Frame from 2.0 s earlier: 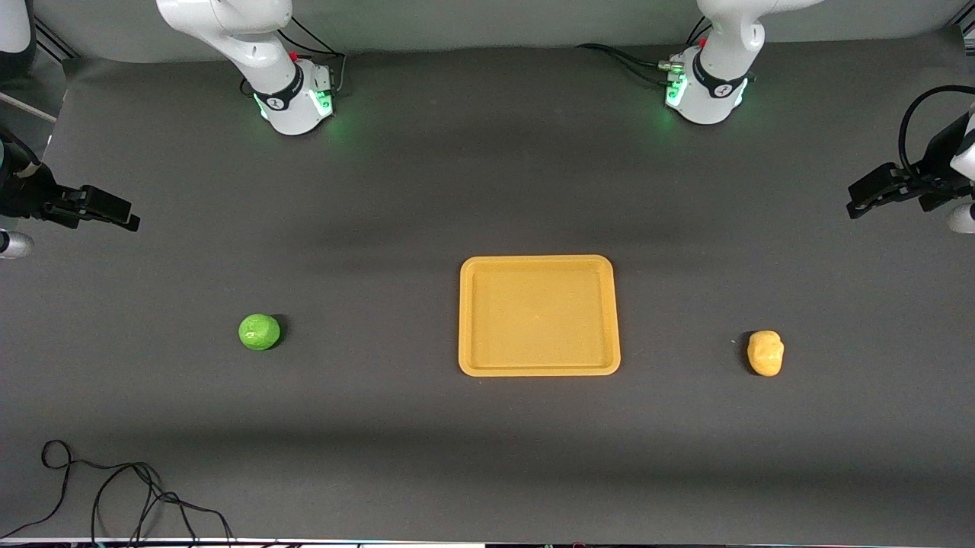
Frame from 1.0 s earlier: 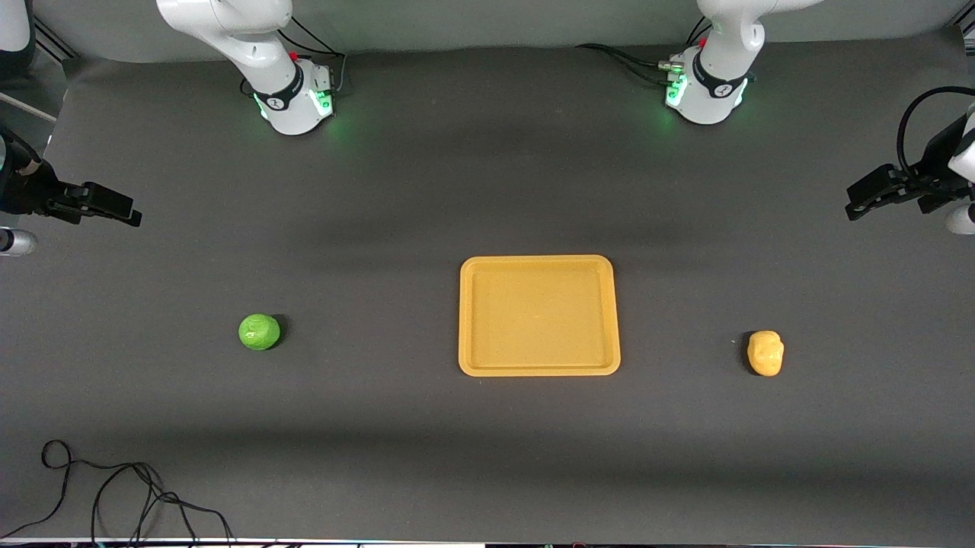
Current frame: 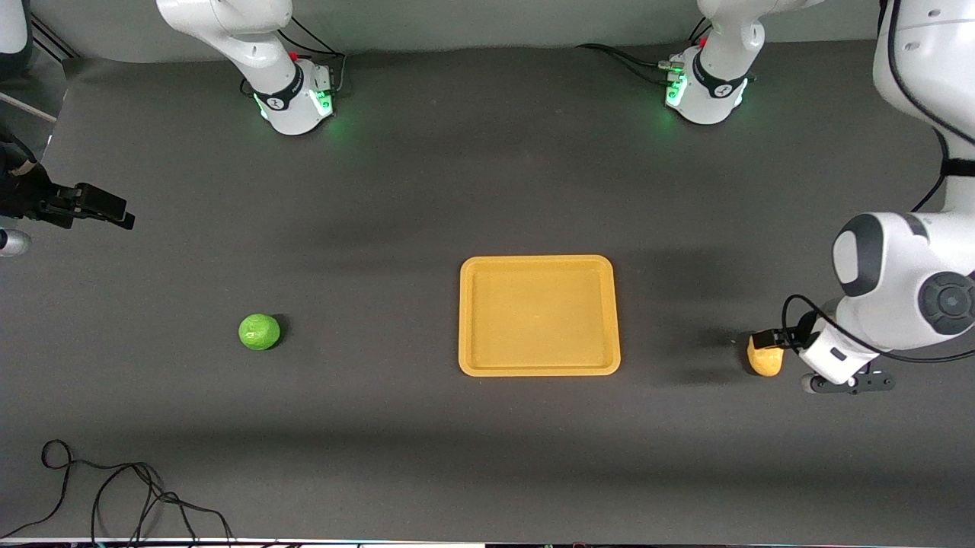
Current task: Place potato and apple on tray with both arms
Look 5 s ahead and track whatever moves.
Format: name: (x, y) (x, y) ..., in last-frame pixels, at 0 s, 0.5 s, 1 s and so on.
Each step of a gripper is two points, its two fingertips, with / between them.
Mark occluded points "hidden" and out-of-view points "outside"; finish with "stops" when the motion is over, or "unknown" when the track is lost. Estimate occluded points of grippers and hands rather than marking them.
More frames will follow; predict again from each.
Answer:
yellow potato: (765, 353) (764, 353) (759, 351) (758, 341) (673, 302) (595, 314) (588, 316) stops
robot's left gripper: (759, 345)/(805, 342) (740, 356)/(783, 355) (745, 359)/(775, 359) (744, 345)/(773, 345) (657, 307)/(690, 307) (574, 317)/(602, 316) (573, 322)/(600, 321) (572, 323)/(608, 321) (576, 328)/(619, 324) (675, 324)/(727, 318) (777, 277)/(834, 270)
robot's right gripper: (74, 223)/(130, 224) (74, 224)/(130, 225) (72, 228)/(129, 227) (72, 229)/(130, 227) (72, 229)/(130, 227) (73, 229)/(130, 227) (74, 229)/(131, 227) (74, 228)/(131, 228) (76, 232)/(132, 232) (141, 283)/(191, 282) (200, 324)/(243, 323)

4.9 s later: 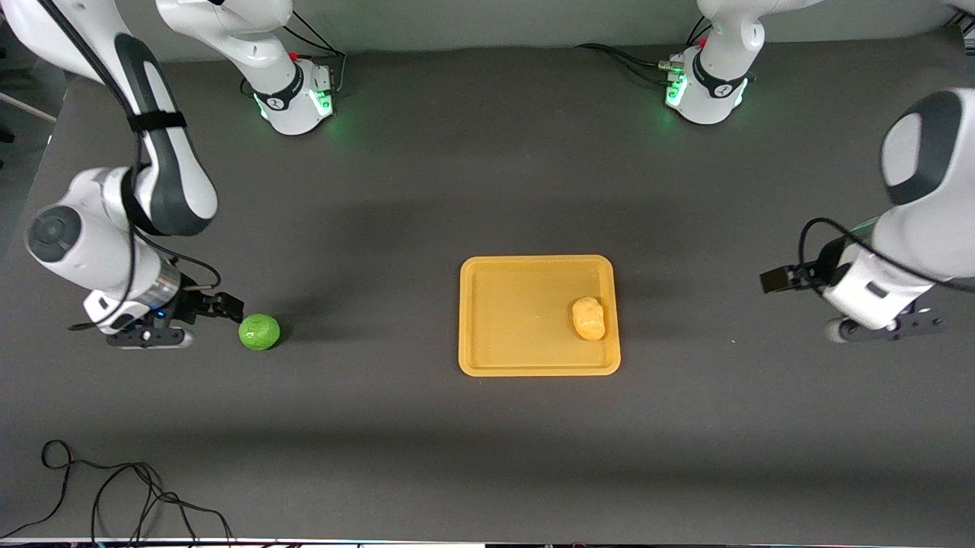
green apple: (259, 332) (259, 332) (259, 332) (247, 331) (245, 324) (333, 309) (422, 295) (482, 292) (501, 306) (520, 319) (523, 321)
robot's left gripper: (769, 285)/(825, 278) (814, 229)/(875, 221) (826, 207)/(889, 199) (835, 218)/(899, 213) (845, 227)/(909, 221) (855, 235)/(918, 228) stops
robot's right gripper: (195, 320)/(238, 319) (233, 338)/(272, 337) (237, 331)/(276, 331) (240, 334)/(269, 334) (191, 324)/(227, 323) (183, 300)/(225, 299) (358, 294)/(400, 296) (493, 283)/(531, 283) (511, 309)/(543, 309) (504, 318)/(536, 317) (505, 320)/(538, 319)

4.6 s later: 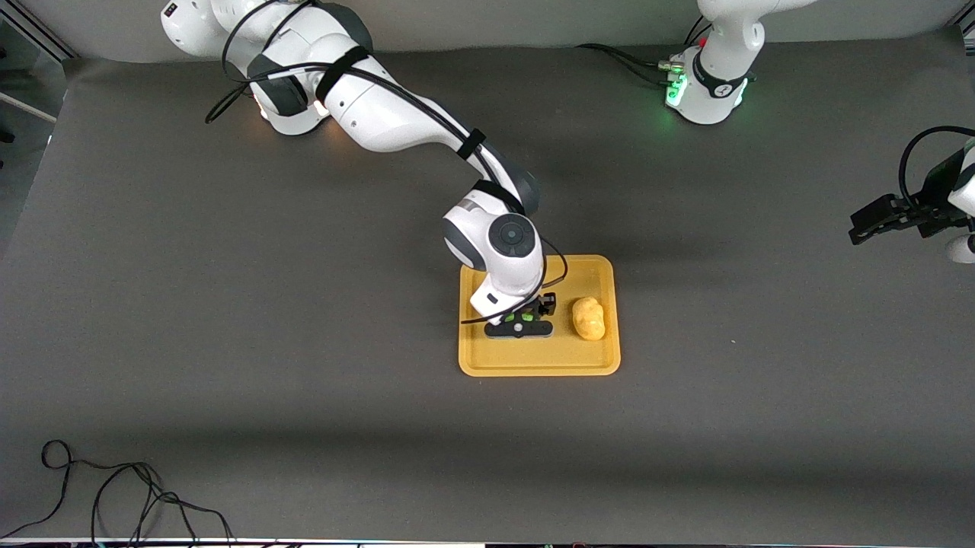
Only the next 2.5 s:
robot's right gripper: (505, 319)/(536, 318) (504, 320)/(540, 319) (497, 309)/(541, 309) (407, 289)/(462, 293) (252, 278)/(313, 277) (118, 250)/(178, 247)

